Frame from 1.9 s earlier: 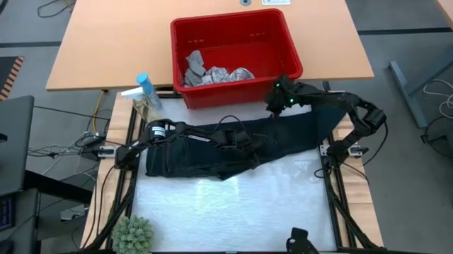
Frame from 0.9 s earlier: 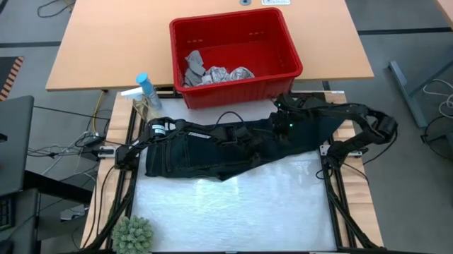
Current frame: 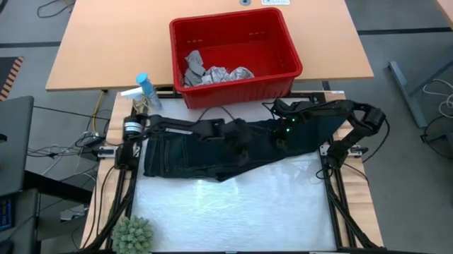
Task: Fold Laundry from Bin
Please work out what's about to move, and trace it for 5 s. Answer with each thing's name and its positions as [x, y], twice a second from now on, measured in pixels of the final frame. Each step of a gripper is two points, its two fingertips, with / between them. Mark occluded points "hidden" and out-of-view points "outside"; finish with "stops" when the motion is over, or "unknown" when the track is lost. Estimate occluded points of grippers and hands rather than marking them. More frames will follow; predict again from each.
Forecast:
dark blue jeans: [237, 145] [235, 146] [232, 147] [231, 147] [232, 147] [233, 148] [234, 149] [234, 149] [234, 149] [232, 148] [227, 148]
robot's left gripper: [250, 151]/[250, 151] [232, 165]/[232, 165] [222, 173]/[222, 173] [224, 173]/[224, 173] [224, 174]/[224, 174] [223, 177]/[223, 177] [221, 176]/[221, 176] [222, 175]/[222, 175] [222, 175]/[222, 175] [223, 173]/[223, 173] [226, 173]/[226, 173]
robot's right gripper: [272, 147]/[272, 144] [269, 145]/[270, 142] [265, 137]/[266, 133] [298, 112]/[304, 108] [304, 118]/[313, 114] [309, 118]/[317, 115] [314, 121]/[322, 119] [313, 119]/[321, 118] [319, 121]/[321, 121] [309, 117]/[309, 117] [284, 113]/[284, 113]

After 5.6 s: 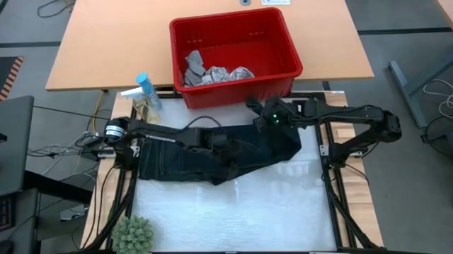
dark blue jeans: [220, 148] [215, 149] [211, 150] [207, 151] stops
robot's left gripper: [237, 165]/[237, 165] [220, 144]/[220, 144] [190, 121]/[190, 121] [193, 126]/[193, 126] [192, 127]/[192, 127] [192, 127]/[192, 127] [192, 132]/[192, 132] [193, 132]/[193, 132] [195, 133]/[195, 133] [196, 139]/[196, 139] [194, 143]/[194, 143]
robot's right gripper: [261, 117]/[261, 117] [245, 117]/[245, 117] [228, 123]/[228, 122] [203, 137]/[203, 136] [201, 150]/[201, 150] [200, 143]/[200, 143] [197, 146]/[197, 145] [194, 158]/[194, 157] [192, 169]/[193, 166] [195, 158]/[196, 149] [194, 139]/[195, 131]

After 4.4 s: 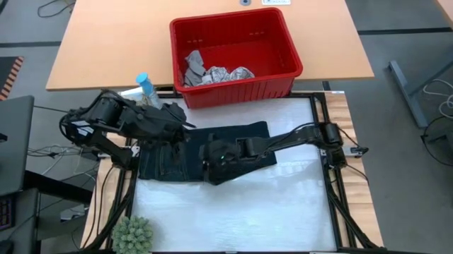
robot's left gripper: [198, 136]/[198, 136] [195, 142]/[195, 142] [194, 141]/[194, 141] [193, 140]/[193, 140] [188, 135]/[188, 135] [175, 126]/[181, 132] [186, 132]/[190, 138] [187, 136]/[191, 141] [186, 139]/[189, 143] [191, 137]/[191, 137] [187, 132]/[187, 132]
robot's right gripper: [194, 164]/[195, 156] [195, 143]/[196, 135] [191, 137]/[191, 130] [187, 144]/[188, 139] [186, 142]/[186, 137] [217, 122]/[217, 112] [244, 96]/[246, 86] [252, 98]/[254, 88] [252, 100]/[254, 90] [252, 100]/[254, 90] [254, 103]/[256, 93]

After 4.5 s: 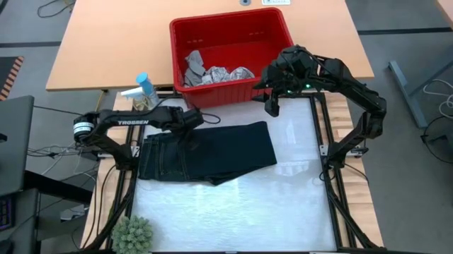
robot's left gripper: [191, 137]/[191, 137] [187, 132]/[187, 132] [189, 135]/[191, 138] [182, 130]/[186, 135] [201, 129]/[205, 133] [210, 144]/[210, 144] [200, 157]/[200, 157] [198, 158]/[198, 158] [193, 139]/[193, 139] [185, 149]/[185, 149] [194, 147]/[194, 147]
robot's right gripper: [252, 100]/[254, 90] [254, 103]/[256, 93] [257, 106]/[258, 96] [258, 107]/[260, 97] [254, 109]/[255, 102] [247, 132]/[247, 131] [251, 145]/[251, 145] [251, 152]/[251, 152] [251, 151]/[251, 150] [251, 151]/[251, 150] [250, 139]/[251, 138]

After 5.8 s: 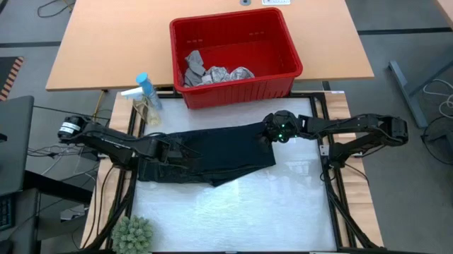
dark blue jeans: [205, 153] [207, 153] [209, 153] [210, 153] [213, 154] stops
robot's left gripper: [181, 162]/[189, 163] [177, 165]/[186, 165] [182, 170]/[191, 169] [189, 169]/[194, 168] [201, 170]/[201, 170] [199, 164]/[199, 164] [195, 170]/[199, 172] [191, 163]/[194, 170] [209, 170]/[209, 179] [213, 171]/[212, 179] [213, 168]/[212, 176]
robot's right gripper: [253, 138]/[254, 136] [253, 139]/[255, 136] [253, 139]/[255, 136] [253, 138]/[254, 136] [253, 139]/[254, 137] [253, 140]/[254, 137] [253, 148]/[253, 145] [255, 155]/[255, 152] [250, 159]/[250, 155] stops

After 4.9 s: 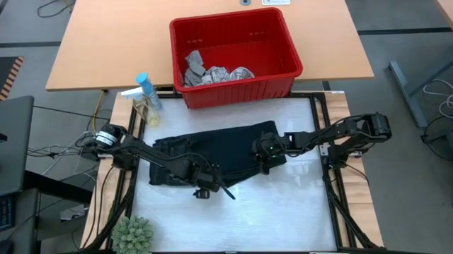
dark blue jeans: [216, 155] [216, 155] [216, 155] [215, 155] [213, 153] [205, 153] [202, 153] stops
robot's left gripper: [213, 169]/[212, 177] [214, 168]/[214, 176] [212, 168]/[211, 176] [209, 170]/[210, 170] [206, 155]/[206, 155] [192, 143]/[192, 143] [187, 145]/[187, 145] [184, 148]/[184, 148] [185, 142]/[185, 142] [183, 128]/[183, 128] [180, 125]/[180, 125]
robot's right gripper: [248, 159]/[249, 156] [248, 159]/[249, 156] [249, 159]/[249, 156] [249, 159]/[250, 156] [250, 146]/[250, 143] [252, 146]/[252, 143] [253, 147]/[253, 144] [253, 151]/[254, 148] [259, 158]/[260, 152] [258, 168]/[264, 155] [250, 155]/[259, 145]

